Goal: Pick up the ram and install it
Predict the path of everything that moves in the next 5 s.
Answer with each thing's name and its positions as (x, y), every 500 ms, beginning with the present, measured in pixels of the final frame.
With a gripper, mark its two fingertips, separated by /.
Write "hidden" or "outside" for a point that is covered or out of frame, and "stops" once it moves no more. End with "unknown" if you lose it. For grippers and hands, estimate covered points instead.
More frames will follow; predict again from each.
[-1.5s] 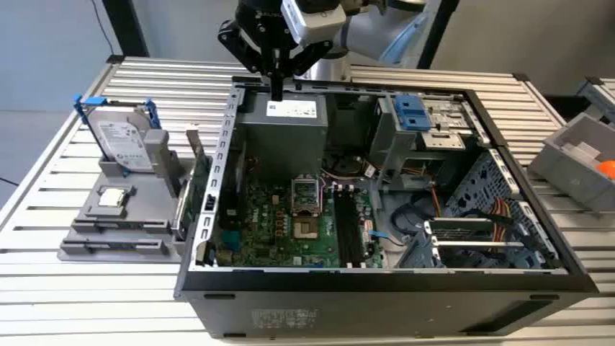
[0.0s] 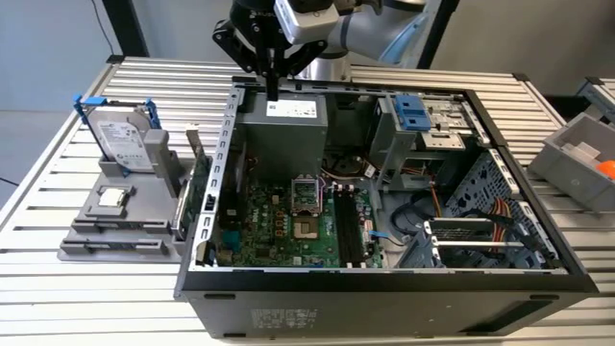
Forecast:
gripper: (275, 97)/(275, 97) (273, 97)/(273, 97) (271, 97)/(271, 97) (268, 96)/(268, 96) (264, 96)/(264, 96) (259, 96)/(259, 96) (255, 96)/(255, 96) (255, 96)/(255, 96) stops

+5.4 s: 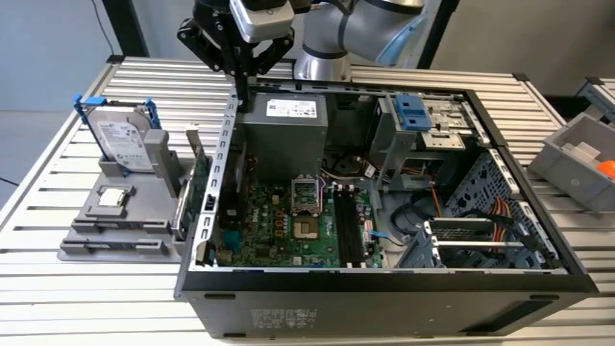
gripper: (246, 96)/(246, 96) (239, 95)/(239, 95) (232, 95)/(232, 95) (225, 95)/(225, 95) (217, 95)/(217, 95) (211, 94)/(211, 94) (207, 94)/(207, 94) (203, 94)/(203, 94) (197, 94)/(197, 94) (191, 94)/(191, 94) (184, 94)/(184, 94)

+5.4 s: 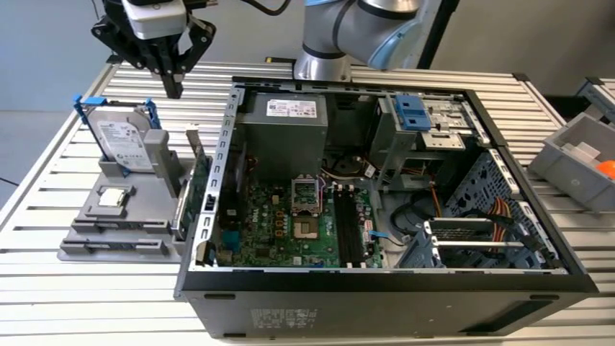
gripper: (179, 93)/(179, 93) (172, 93)/(172, 93) (163, 93)/(163, 93) (153, 92)/(153, 92) (145, 92)/(145, 92) (136, 92)/(136, 92) (128, 92)/(128, 92) (123, 92)/(123, 92) (117, 91)/(117, 91) (113, 91)/(113, 91) (108, 91)/(108, 91)

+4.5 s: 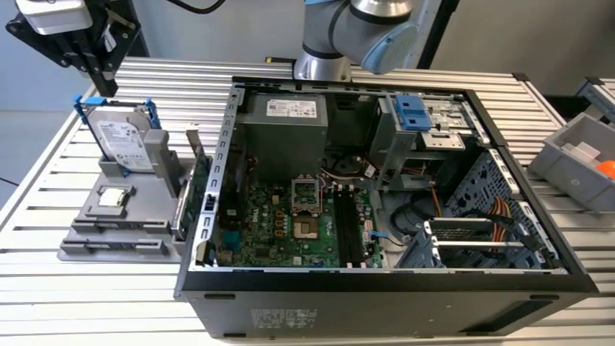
gripper: (113, 91)/(113, 91) (108, 91)/(108, 91) (104, 90)/(104, 90) (103, 90)/(103, 90) (102, 91)/(102, 91) (100, 94)/(100, 94) (97, 98)/(97, 98) (94, 102)/(94, 102) (91, 106)/(91, 106) (88, 112)/(88, 112) (84, 118)/(84, 118)

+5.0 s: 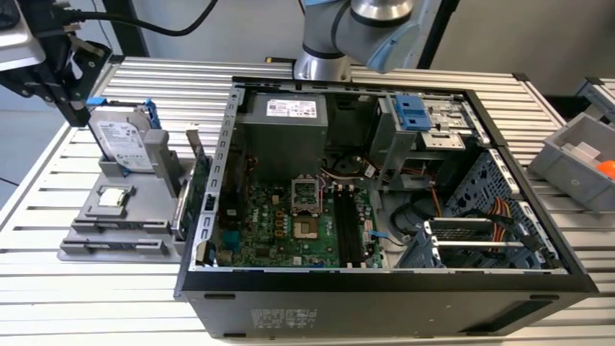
gripper: (84, 118)/(84, 118) (80, 124)/(80, 124) (77, 130)/(77, 130) stops

